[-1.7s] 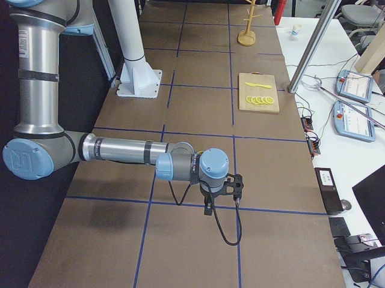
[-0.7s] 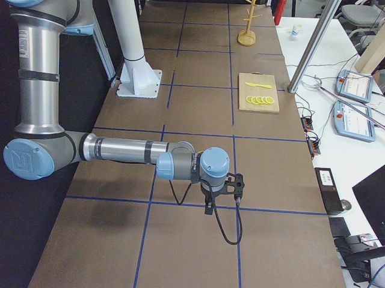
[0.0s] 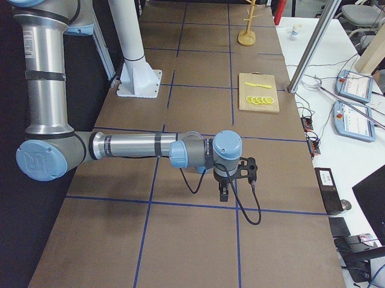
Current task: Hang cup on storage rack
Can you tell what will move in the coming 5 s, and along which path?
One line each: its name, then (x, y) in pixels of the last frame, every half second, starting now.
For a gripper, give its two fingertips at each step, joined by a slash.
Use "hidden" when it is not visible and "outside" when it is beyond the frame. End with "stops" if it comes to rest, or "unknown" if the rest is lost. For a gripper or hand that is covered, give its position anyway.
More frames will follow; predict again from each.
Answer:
blue cup with yellow interior: (203, 163) (203, 163) (203, 163) (203, 163) (203, 163) (203, 163) (209, 142) (215, 119) (217, 101) (219, 82) (218, 77)
robot's right gripper: (223, 176)/(223, 197) (214, 158)/(213, 177) (205, 154)/(203, 171) (204, 155)/(203, 172) (205, 159)/(204, 175) (204, 165)/(204, 171) (206, 153)/(206, 154) (215, 124)/(215, 124) (216, 92)/(215, 93) (216, 79)/(216, 79) (216, 77)/(216, 77)

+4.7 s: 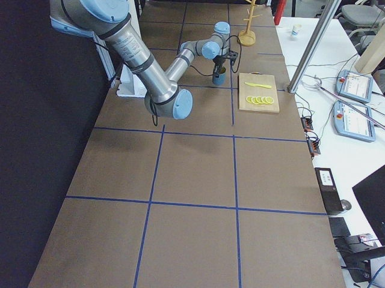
robot's left gripper: outside outside outside outside outside outside/(213, 2) (223, 16)/(214, 18) (224, 38)/(214, 39) (218, 54)/(207, 55) (217, 60)/(207, 61) (216, 63)/(206, 64)
robot's right gripper: (217, 77)/(217, 78) (216, 77)/(216, 78) (215, 80)/(215, 80) (220, 71)/(217, 78) (226, 62)/(221, 72) (229, 71)/(225, 83) (234, 97)/(233, 110) (232, 122)/(235, 137) (229, 156)/(234, 174) (223, 170)/(225, 191) (214, 189)/(216, 211)

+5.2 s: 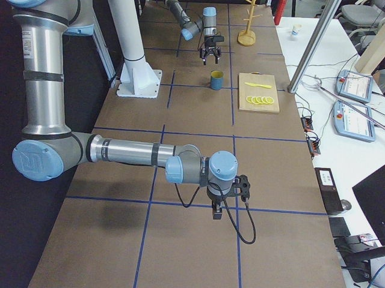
blue cup with yellow interior: (217, 80) (217, 80) (217, 80) (217, 80) (217, 80) (225, 70) (235, 57) (246, 42) (256, 22) (258, 12) (259, 4)
robot's left gripper: (216, 65)/(205, 66) (217, 70)/(206, 71) (217, 73)/(207, 74) (217, 74)/(208, 76) (215, 76)/(208, 77) (214, 75)/(212, 75) (225, 63)/(223, 63) (237, 45)/(236, 45) (247, 26)/(248, 25) (250, 18)/(251, 16) (251, 6)/(252, 3)

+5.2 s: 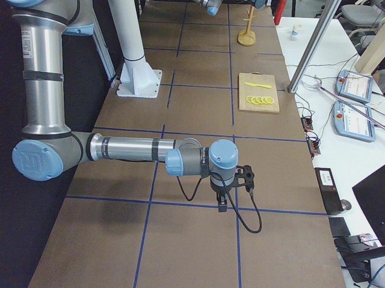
blue cup with yellow interior: (259, 1) (262, 2) (264, 4) (265, 5) (260, 5) (255, 5) (255, 6) stops
robot's left gripper: (250, 2)/outside (256, 3)/(257, 0) (260, 4)/(262, 1) (262, 7)/(263, 4) (256, 6)/(258, 3) (251, 6)/(252, 3) (250, 8)/(251, 5) (249, 10)/(251, 5) (246, 12)/outside (242, 6)/outside outside

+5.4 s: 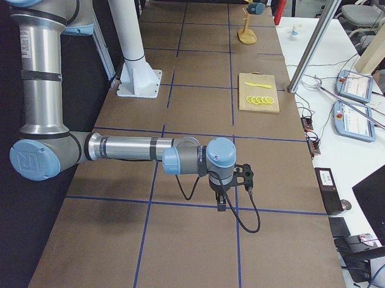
robot's left gripper: outside outside outside outside outside outside/(216, 0) outside stops
robot's right gripper: (219, 185)/(221, 206) (218, 186)/(220, 207) (218, 186)/(219, 208) (218, 186)/(219, 208) (217, 187)/(218, 209) (216, 188)/(217, 210) (216, 187)/(216, 209) (213, 189)/(213, 211) (212, 190)/(211, 213) stops

